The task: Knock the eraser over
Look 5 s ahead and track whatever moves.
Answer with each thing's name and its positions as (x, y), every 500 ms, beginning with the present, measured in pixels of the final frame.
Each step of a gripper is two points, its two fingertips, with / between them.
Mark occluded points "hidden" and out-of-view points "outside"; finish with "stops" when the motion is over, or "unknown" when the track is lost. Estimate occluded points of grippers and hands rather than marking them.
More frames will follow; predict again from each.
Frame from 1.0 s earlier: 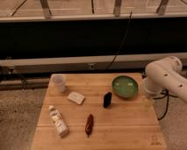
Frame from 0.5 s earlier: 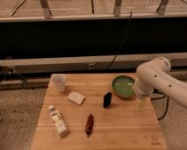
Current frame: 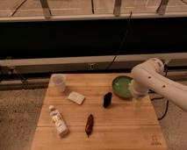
robot's right gripper: (135, 108)/(129, 88) (129, 108)/(123, 88) (129, 107)/(122, 88) (129, 106)/(122, 87) (128, 105)/(121, 87) (127, 104)/(120, 86) (126, 104)/(119, 86) (126, 103)/(118, 86) (125, 102)/(118, 87) (124, 101)/(118, 88) (121, 95)/(120, 92)

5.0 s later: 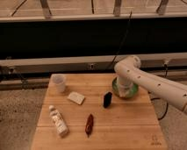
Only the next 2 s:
black eraser: (108, 100) (107, 100) (101, 97) (99, 97) (99, 97)
robot's right gripper: (121, 95)/(120, 92) (112, 94)/(112, 93) (111, 95)/(111, 94) (105, 94)/(105, 93) (103, 94)/(102, 93)

